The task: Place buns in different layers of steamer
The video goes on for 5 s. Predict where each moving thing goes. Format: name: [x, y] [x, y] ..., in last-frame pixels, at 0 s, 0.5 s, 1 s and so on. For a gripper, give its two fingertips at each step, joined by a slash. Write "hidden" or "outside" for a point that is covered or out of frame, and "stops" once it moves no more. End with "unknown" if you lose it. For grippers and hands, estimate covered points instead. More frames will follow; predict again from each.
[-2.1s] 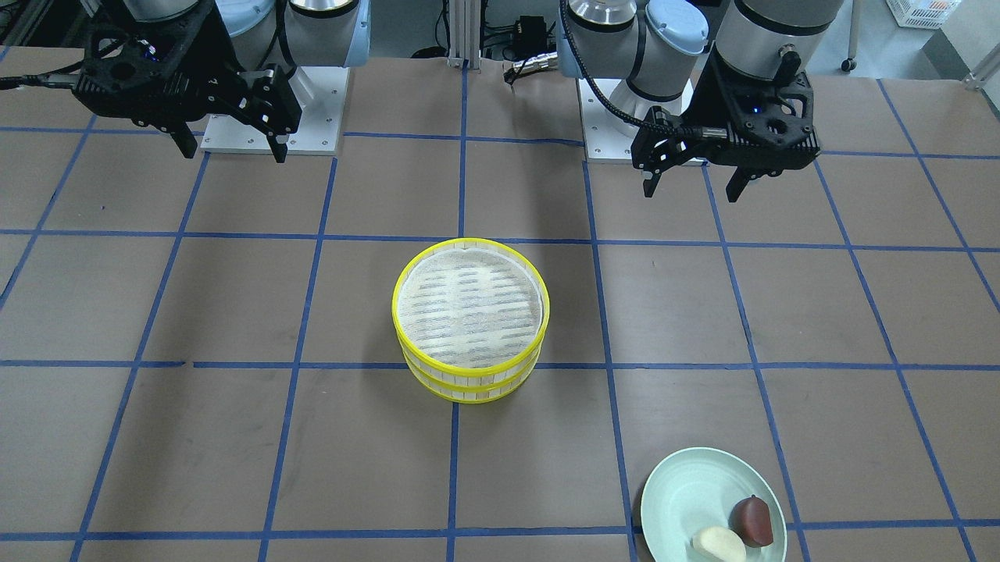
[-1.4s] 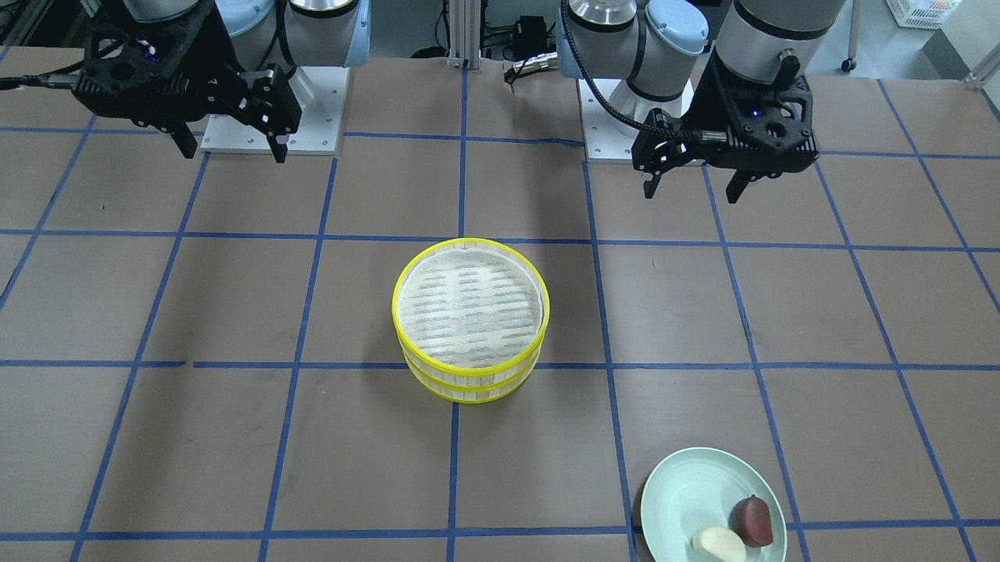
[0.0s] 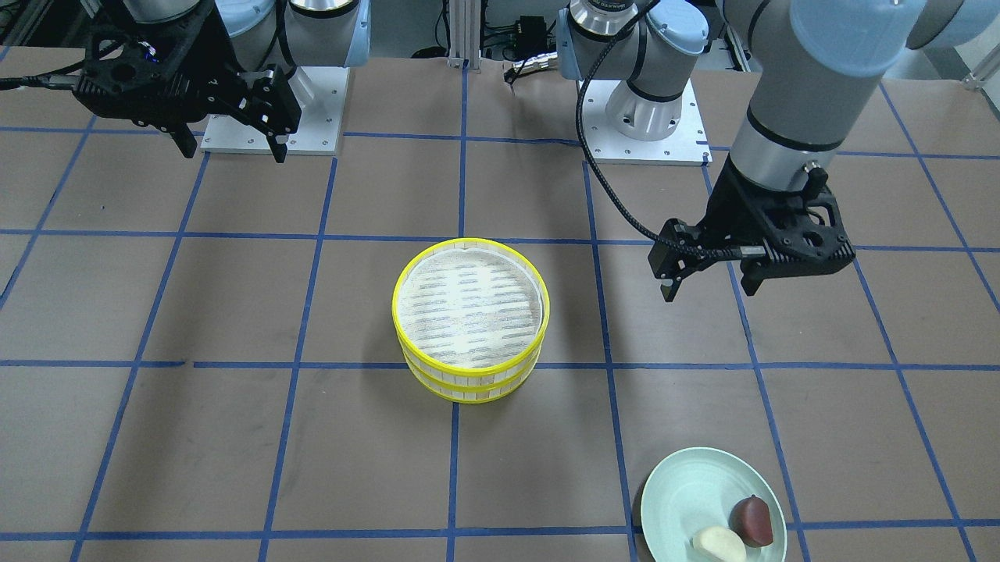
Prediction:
yellow upper steamer layer: [470, 312] [470, 312] [470, 312] [470, 312] [470, 312] [466, 311] [458, 309] [383, 289] [292, 263] [270, 257] [263, 255]
white bun: [719, 545] [719, 545] [719, 545] [719, 545] [719, 545] [719, 545] [719, 545] [725, 543] [732, 541] [680, 504] [617, 461]
robot's left gripper: [741, 293]/[669, 299] [757, 376]/[693, 395] [759, 437]/[701, 464] [759, 484]/[710, 516] [730, 504]/[689, 538] [714, 509]/[684, 536] [714, 515]/[690, 537] [713, 527]/[709, 531] [713, 522]/[712, 523] [687, 491]/[686, 491] [579, 425]/[578, 426]
robot's right gripper: [279, 159]/[195, 153] [279, 162]/[196, 156] [306, 201]/[228, 196] [384, 258]/[316, 254] [406, 295]/[348, 290] [398, 299]/[361, 295] [380, 294]/[375, 293] [335, 267]/[329, 267] [211, 247]/[205, 246] [172, 241]/[166, 240] [173, 238]/[167, 238]

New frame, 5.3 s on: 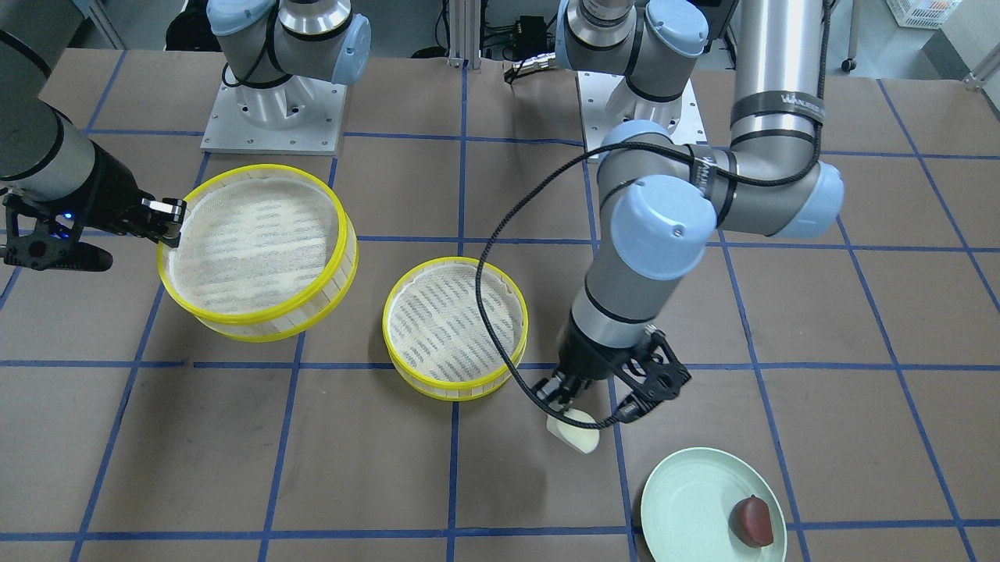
yellow upper steamer layer: [258, 253] [261, 252] [264, 253] [268, 254] [353, 277] [447, 303] [460, 308] stops
white bun: [573, 431] [483, 342] [462, 325] [451, 319] hidden hidden hidden hidden hidden hidden hidden
robot's left gripper: [509, 372]/[509, 373] [462, 316]/[461, 316] [451, 292]/[450, 293] [497, 284]/[455, 304] [612, 321]/[557, 345] [746, 372]/[682, 386] [794, 451]/[727, 453] [803, 504]/[734, 496] [787, 530]/[721, 520] [778, 534]/[718, 526] [761, 534]/[733, 530]
robot's right gripper: [174, 238]/[169, 237] [176, 238]/[170, 237] [181, 238]/[175, 238] [183, 241]/[178, 241] [269, 266]/[263, 266] [371, 290]/[366, 289] [383, 295]/[378, 294] [377, 300]/[372, 300] [385, 298]/[380, 298] [379, 297]/[374, 296] [387, 298]/[350, 294]

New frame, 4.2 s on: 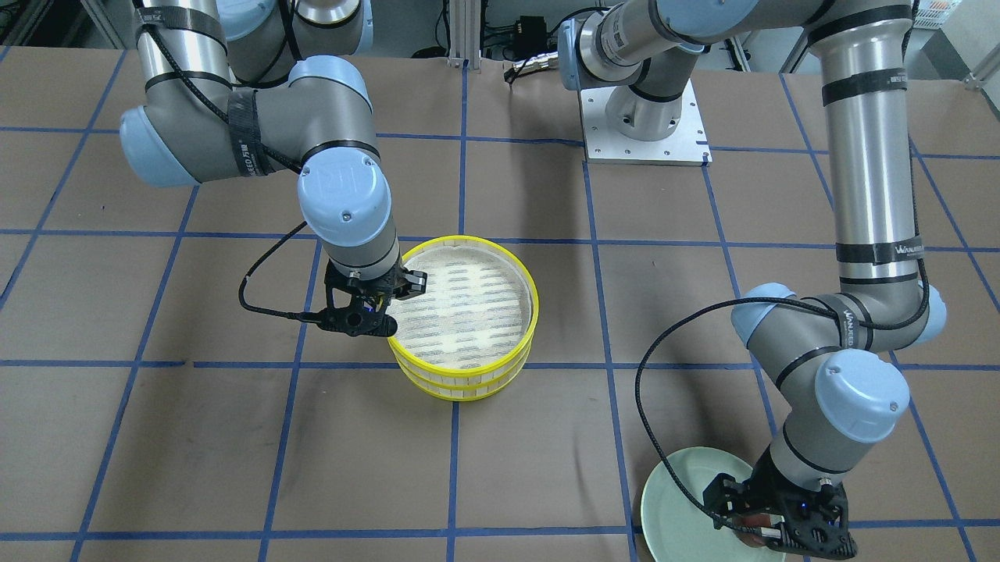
brown bun: [753, 520] [754, 520] [755, 520] [758, 516] [771, 496] [778, 479] [781, 467] [777, 455] [753, 444] [702, 417] [624, 375]
robot's left gripper: [782, 533]/[718, 524] [774, 535]/[722, 527] [754, 532]/[742, 530] [760, 521]/[752, 521] [767, 498]/[761, 498] [779, 478]/[772, 479] [777, 466]/[771, 467] [771, 463]/[764, 464] [751, 452]/[744, 454] [713, 425]/[707, 427] [607, 368]/[601, 370]
robot's right gripper: [386, 298]/[381, 297] [381, 297]/[359, 295] [390, 298]/[348, 293] [371, 296]/[366, 295] [371, 294]/[366, 293] [378, 291]/[373, 291] [373, 293]/[368, 293] [372, 293]/[367, 293] [371, 290]/[367, 290] [383, 285]/[336, 281] [344, 204]/[265, 194]

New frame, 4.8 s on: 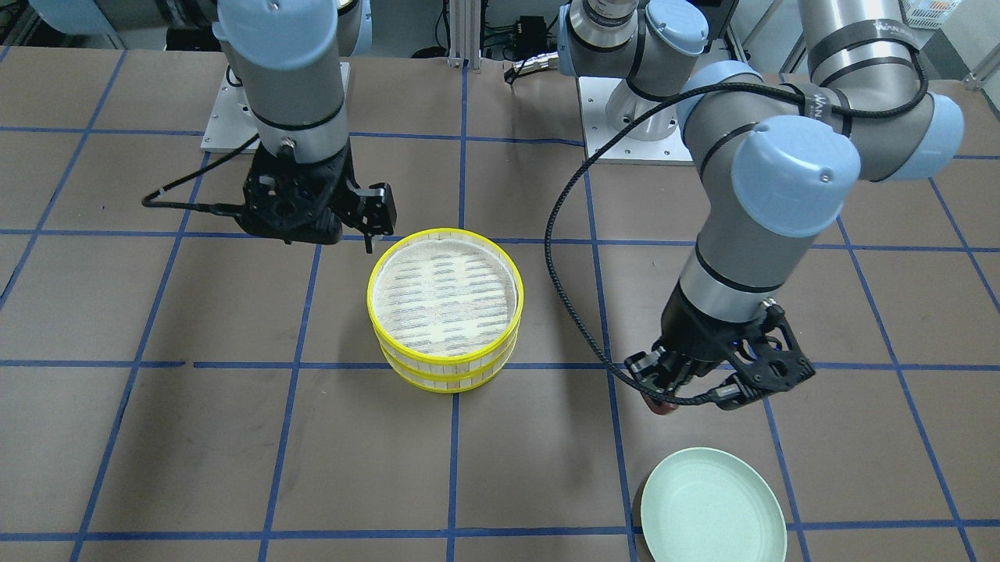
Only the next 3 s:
brown bun: [661, 395] [574, 348] [487, 301] [448, 289] [464, 315] [474, 327] [479, 325]
robot's left gripper: [661, 396]/[655, 399] [539, 329]/[533, 331] [463, 284]/[456, 286] [480, 265]/[425, 279] [499, 270]/[439, 287] [562, 282]/[498, 299] [689, 252]/[615, 264]
robot's right gripper: [367, 247]/[294, 238] [328, 173]/[245, 165] [322, 160]/[238, 159] [317, 157]/[232, 155] [310, 158]/[224, 154] [312, 160]/[227, 156] [313, 168]/[227, 164]

